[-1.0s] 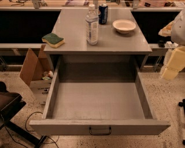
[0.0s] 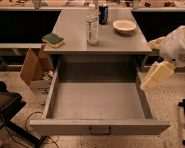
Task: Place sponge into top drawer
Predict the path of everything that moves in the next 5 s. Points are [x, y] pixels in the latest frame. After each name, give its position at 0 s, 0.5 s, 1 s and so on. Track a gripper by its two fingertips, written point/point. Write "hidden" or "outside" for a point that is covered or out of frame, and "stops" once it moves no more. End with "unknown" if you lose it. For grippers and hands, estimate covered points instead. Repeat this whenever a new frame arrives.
robot gripper with yellow fingers: [142, 88]/[149, 44] [128, 83]/[140, 38] [115, 79]/[132, 33] [100, 75]/[120, 30] [82, 74]/[101, 32] [66, 67]/[85, 34] [53, 59]/[74, 34] [47, 53]/[66, 31] [44, 49]/[60, 29] [43, 48]/[57, 28] [45, 46]/[55, 31]

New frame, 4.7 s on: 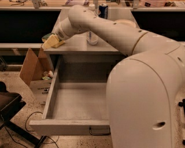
green and yellow sponge: [53, 40] [53, 40] [52, 39] [54, 40] [64, 42] [73, 60] [83, 78] [90, 92] [89, 96] [90, 95] [91, 97]
robot gripper with yellow fingers: [43, 47]/[56, 28] [46, 46]/[55, 33] [49, 44]/[54, 37] [53, 45]/[58, 38] [63, 49]/[69, 40] [73, 67]/[79, 57] [83, 85]/[88, 75] [89, 99]/[94, 87] [88, 103]/[95, 91] [88, 103]/[96, 90] [88, 106]/[100, 87]

